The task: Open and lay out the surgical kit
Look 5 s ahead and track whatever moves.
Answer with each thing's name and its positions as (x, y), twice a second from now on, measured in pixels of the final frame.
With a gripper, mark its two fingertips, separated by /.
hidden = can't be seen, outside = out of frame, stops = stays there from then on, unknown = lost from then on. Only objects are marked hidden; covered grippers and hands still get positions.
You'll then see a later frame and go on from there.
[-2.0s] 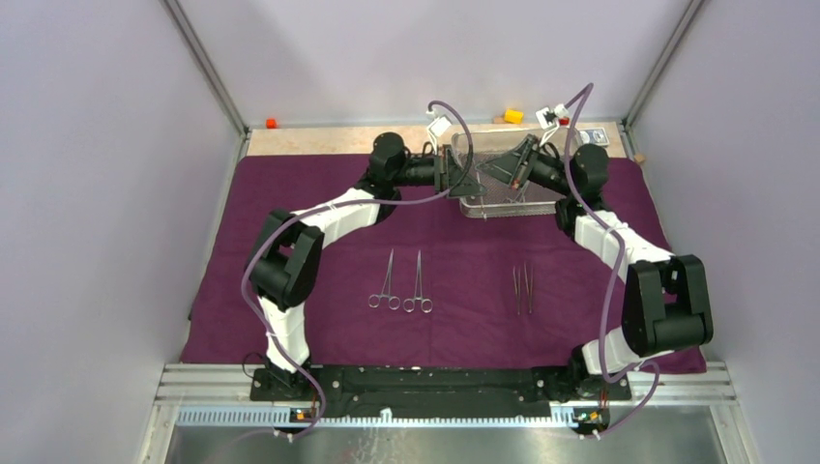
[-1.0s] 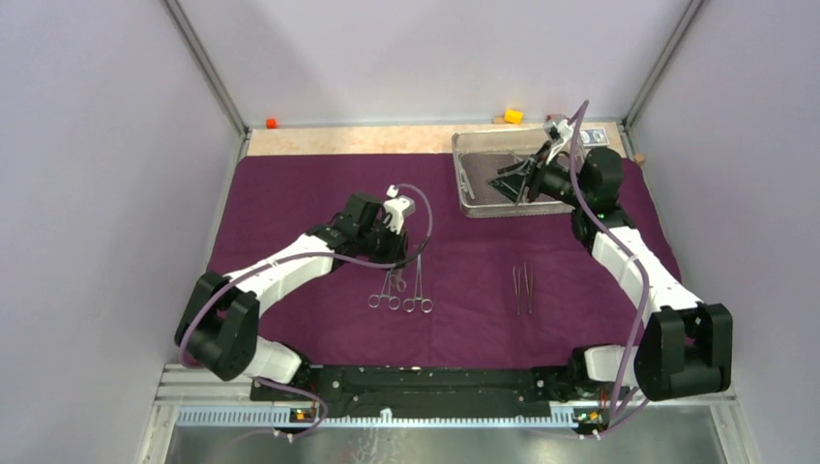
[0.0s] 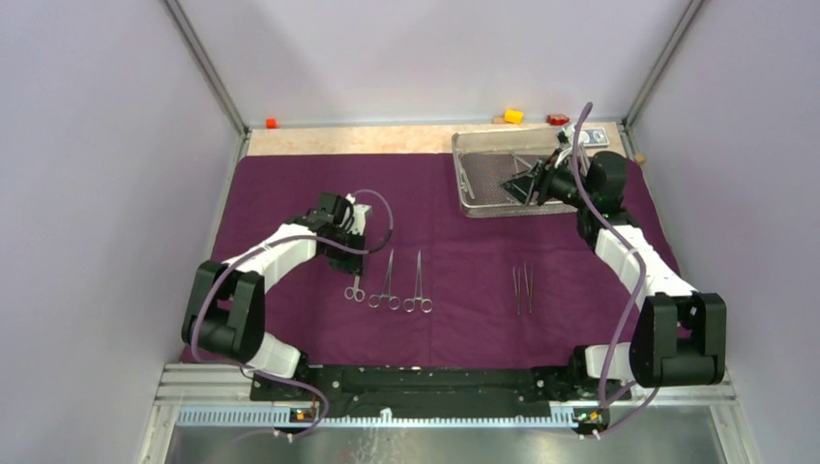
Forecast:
robot's left gripper: (360, 274)/(362, 275) (359, 279)/(361, 279) (357, 281)/(359, 281) (358, 282)/(360, 282) (358, 282)/(362, 282) (351, 275)/(369, 276) (344, 241)/(373, 248) (346, 210)/(376, 221) (350, 211)/(379, 222) stops
robot's right gripper: (501, 182)/(512, 176) (503, 182)/(514, 176) (504, 182)/(515, 177) (504, 182)/(515, 177) (504, 182)/(515, 177) (507, 183)/(519, 179) (518, 170)/(533, 167) (524, 171)/(541, 169) (524, 164)/(540, 159) (526, 164)/(533, 162) (527, 167)/(527, 167)

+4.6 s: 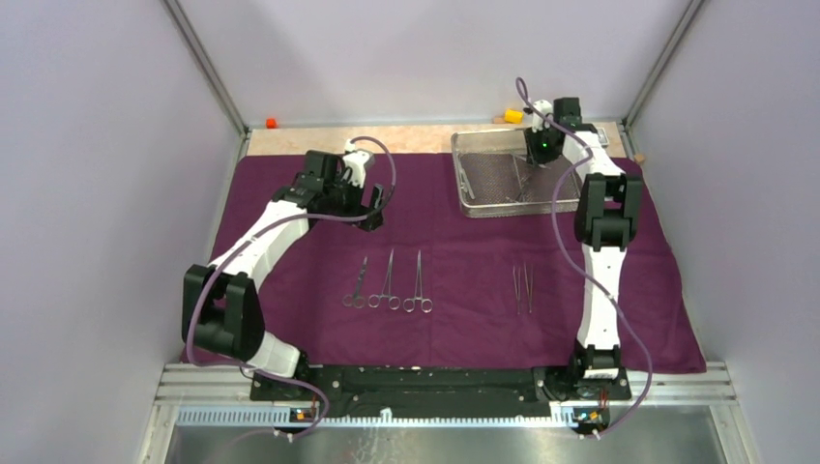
robot's right gripper: (527, 164)/(531, 162) (526, 169)/(526, 169) (527, 176)/(527, 176) (529, 187)/(535, 185) (530, 190)/(534, 188) (533, 187)/(533, 187) (534, 185)/(534, 185) (540, 172)/(540, 172) (542, 158)/(542, 158) (535, 168)/(544, 163) (539, 188)/(549, 181)

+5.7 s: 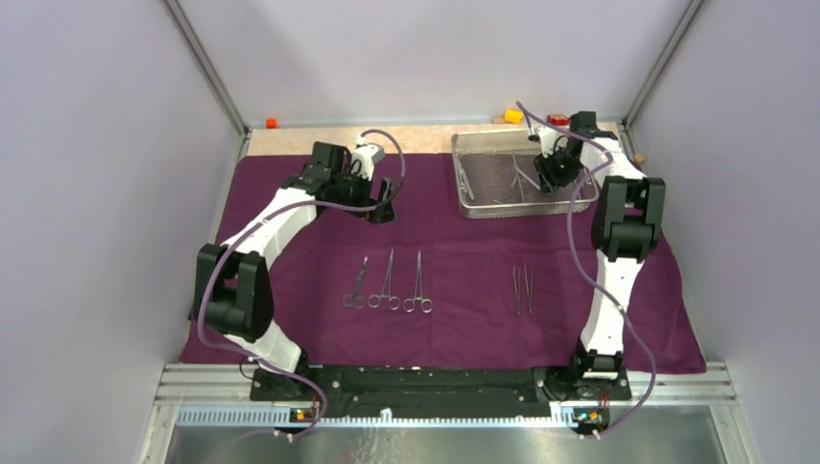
robot's right gripper: (543, 193)/(550, 187) (546, 190)/(546, 190) (546, 190)/(546, 190) (550, 174)/(550, 174) (546, 179)/(554, 173) (538, 201)/(549, 195) (537, 199)/(546, 194) (538, 199)/(543, 196) (539, 197)/(541, 196) (542, 196)/(542, 196) (548, 187)/(548, 187)

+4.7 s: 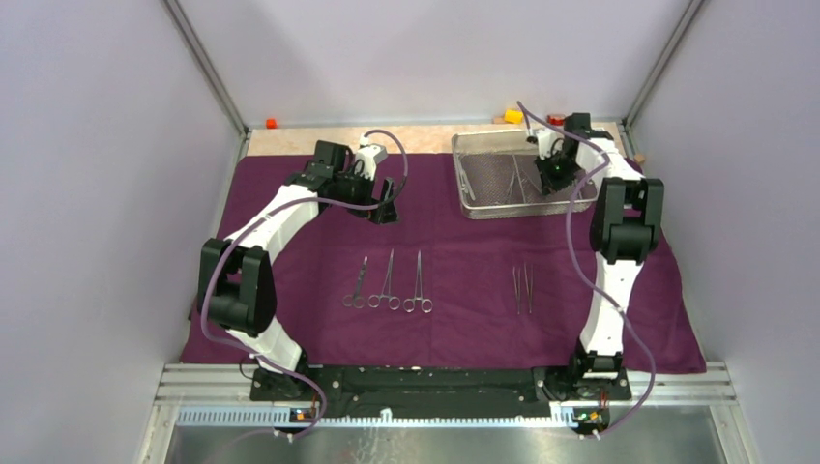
robot's right gripper: (544, 195)/(544, 195) (549, 181)/(549, 181) (549, 181)/(550, 180) (551, 192)/(557, 188) (554, 197)/(557, 196) (555, 196)/(555, 196) (556, 192)/(556, 192) (557, 181)/(557, 181) (558, 175)/(558, 175) (560, 168)/(560, 168) (549, 186)/(559, 180)

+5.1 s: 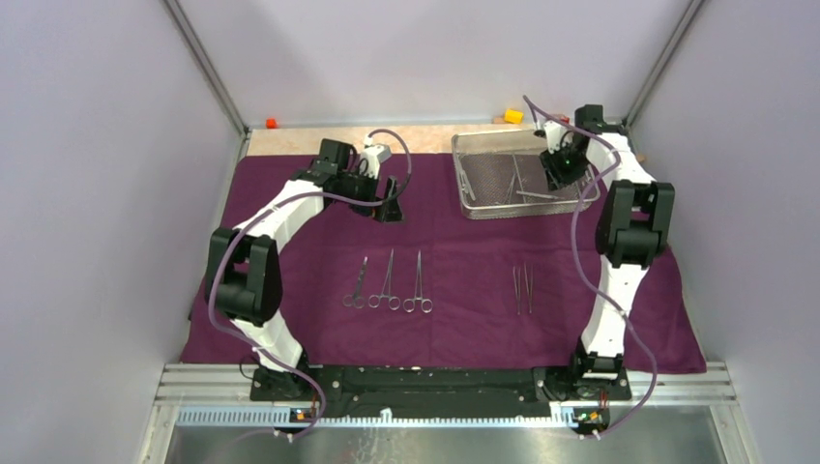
robot's right gripper: (551, 190)/(558, 186) (557, 194)/(558, 193) (560, 197)/(561, 197) (559, 191)/(559, 191) (562, 187)/(565, 185) (561, 177)/(566, 175) (558, 179)/(562, 178) (541, 169)/(545, 167) (521, 172)/(525, 170) (524, 181)/(526, 180) (528, 190)/(529, 189)

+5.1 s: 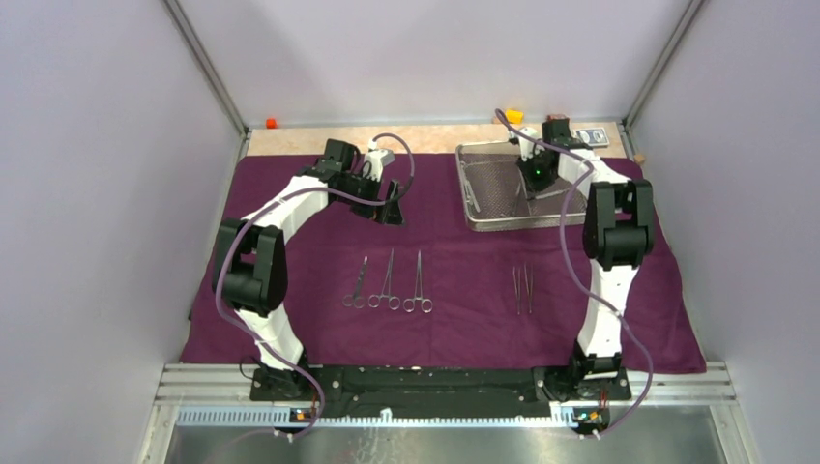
robot's left gripper: (381, 215)/(403, 223) (381, 215)/(403, 224) (381, 215)/(403, 224) (381, 216)/(402, 224) (381, 216)/(402, 225) (381, 217)/(402, 226) (381, 219)/(402, 227) (381, 219)/(403, 227) (382, 219)/(403, 228) (382, 212)/(403, 220) (393, 202)/(414, 207)
robot's right gripper: (528, 191)/(530, 190) (528, 195)/(532, 193) (519, 190)/(528, 187) (512, 196)/(521, 193) (514, 192)/(517, 191) (509, 189)/(512, 188) (508, 191)/(512, 189) (510, 193)/(514, 191) (513, 193)/(514, 193) (511, 188)/(511, 188) (509, 175)/(509, 175)

